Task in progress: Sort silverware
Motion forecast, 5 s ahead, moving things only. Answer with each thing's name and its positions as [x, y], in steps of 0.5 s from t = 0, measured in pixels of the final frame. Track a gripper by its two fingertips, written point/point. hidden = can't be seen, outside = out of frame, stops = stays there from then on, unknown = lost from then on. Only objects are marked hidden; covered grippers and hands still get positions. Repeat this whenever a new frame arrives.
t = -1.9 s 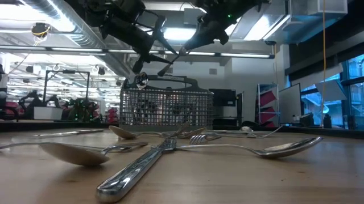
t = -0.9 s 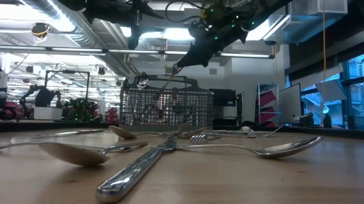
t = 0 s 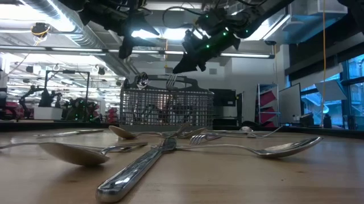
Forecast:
silver fork: [183, 134] [183, 134] [183, 134] [183, 134] [183, 134] [183, 134] [183, 134] [183, 134] [184, 134] [185, 133] [189, 110]
robot's left gripper: [155, 45]/[158, 36] [156, 45]/[158, 35] [158, 40]/[159, 30] [166, 42]/[167, 33] [178, 83]/[178, 78] [183, 115]/[182, 116] [178, 125]/[175, 126] [177, 129]/[175, 131] [173, 135]/[172, 135] [174, 134]/[174, 134] [189, 123]/[189, 123]
robot's right gripper: [173, 70]/[173, 71] [183, 43]/[183, 43] [229, 38]/[229, 39] [254, 35]/[254, 37] [282, 66]/[281, 67] [283, 72]/[283, 73] [278, 73]/[277, 74] stops

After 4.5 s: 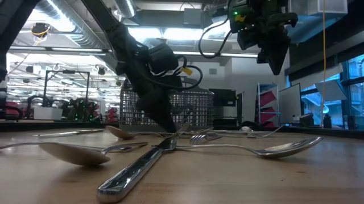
silver fork: [167, 99] [167, 99] [167, 99] [161, 100] [153, 102] stops
silver fork: [185, 133] [189, 110] [193, 87] [186, 71] [171, 69] [170, 74] [170, 82] stops
robot's left gripper: [174, 134]/[174, 134] [189, 123]/[189, 123] [214, 84]/[214, 84] [194, 50]/[194, 49] [174, 67]/[174, 67] [170, 77]/[170, 77] [169, 84]/[169, 84] stops
robot's right gripper: [277, 73]/[276, 74] [277, 71]/[277, 72] [275, 51]/[274, 52] [268, 38]/[268, 39] [268, 38]/[268, 39] [268, 38]/[268, 39] [268, 38]/[267, 39] [217, 41]/[218, 41] [199, 69]/[202, 71] [188, 61]/[194, 66] [186, 68]/[192, 74]

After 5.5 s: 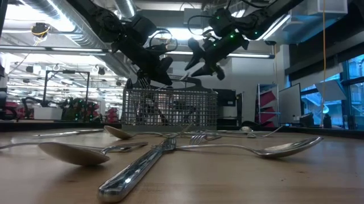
silver fork: [171, 83] [171, 83] [170, 83] [166, 84] [163, 88] [160, 94] stops
robot's left gripper: [171, 83]/[172, 83] [172, 83]/[172, 83] [172, 82]/[172, 82] [169, 74]/[174, 72] [160, 46]/[164, 43] [151, 54]/[155, 51] [140, 63]/[143, 59] [126, 70]/[130, 66] [154, 51]/[159, 45] [168, 66]/[174, 60] [165, 78]/[172, 72]
robot's right gripper: [185, 70]/[191, 76] [179, 74]/[183, 79] [181, 75]/[181, 75] [176, 69]/[176, 69] [170, 66]/[171, 67] [169, 67]/[170, 67] [169, 64]/[173, 66] [173, 60]/[177, 62] [181, 72]/[185, 73] [201, 40]/[205, 42] [210, 42]/[214, 44]

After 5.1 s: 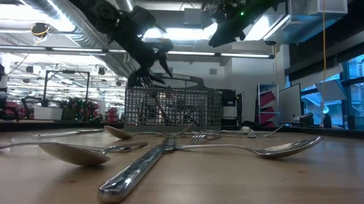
silver fork: [156, 101] [156, 101] [156, 101] [155, 101] [155, 101] [150, 101] [149, 101] [153, 101] [158, 101] stops
silver fork: [159, 96] [160, 97] [168, 98] [172, 98] [172, 98] [172, 97] [174, 96] [178, 92] [182, 89] [193, 84] hidden
gray cutlery basket: [173, 104] [173, 104] [172, 104] [172, 104] [172, 104] [167, 104] [165, 104] [169, 104] [174, 104] stops
robot's left gripper: [165, 83]/[172, 77] [169, 88]/[175, 82] [166, 89]/[172, 83] [166, 89]/[170, 85] [166, 89]/[171, 85] [166, 88]/[171, 84] [164, 91]/[167, 88] [168, 88]/[168, 88] [170, 75]/[170, 74] [168, 59]/[168, 59] [162, 25]/[162, 25]
robot's right gripper: [209, 46]/[212, 47] [206, 55]/[210, 56] [206, 55]/[210, 56] [206, 60]/[210, 61] [223, 87]/[228, 87] [210, 102]/[214, 103] [210, 103]/[214, 103] [215, 94]/[219, 95] [217, 80]/[221, 81] [218, 68]/[222, 70] [214, 25]/[216, 32]

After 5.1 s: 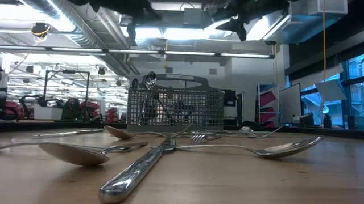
robot's left gripper: [163, 16]/[163, 16] [166, 1]/[166, 1] outside outside outside outside outside outside [152, 21]/[157, 13] [150, 20]/[154, 12] [183, 20]/[187, 15]
robot's right gripper: [213, 19]/[214, 27] [212, 2]/[212, 12] [212, 1]/[212, 12] [214, 1]/[213, 11] [215, 6]/[215, 15] [206, 4]/[206, 14] [204, 11]/[204, 12] [204, 13]/[204, 13] [205, 18]/[205, 18] [207, 39]/[207, 39] [200, 38]/[200, 38]

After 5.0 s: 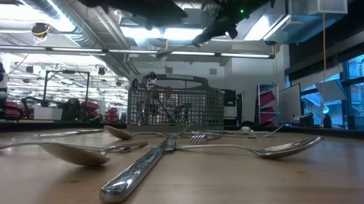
silver spoon: [182, 48] [181, 49] [179, 46] [177, 46] [175, 48] [170, 47] [159, 45] [148, 49] [150, 56] [152, 62] [154, 66]
robot's left gripper: [183, 20]/[187, 15] [192, 32]/[197, 28] [192, 39]/[195, 37] [192, 41]/[193, 41] [191, 43]/[191, 43] [187, 44]/[187, 44] [172, 38]/[172, 38] [153, 36]/[153, 36] [148, 43]/[148, 43] [160, 54]/[160, 54] [162, 57]/[162, 57]
robot's right gripper: [200, 38]/[200, 38] [198, 40]/[198, 40] [197, 39]/[197, 39] [196, 37]/[196, 37] [195, 37]/[195, 36] [203, 38]/[204, 35] [218, 25]/[220, 22] [220, 26]/[222, 25] [214, 27]/[216, 28] [212, 30]/[214, 31] [206, 34]/[207, 36]

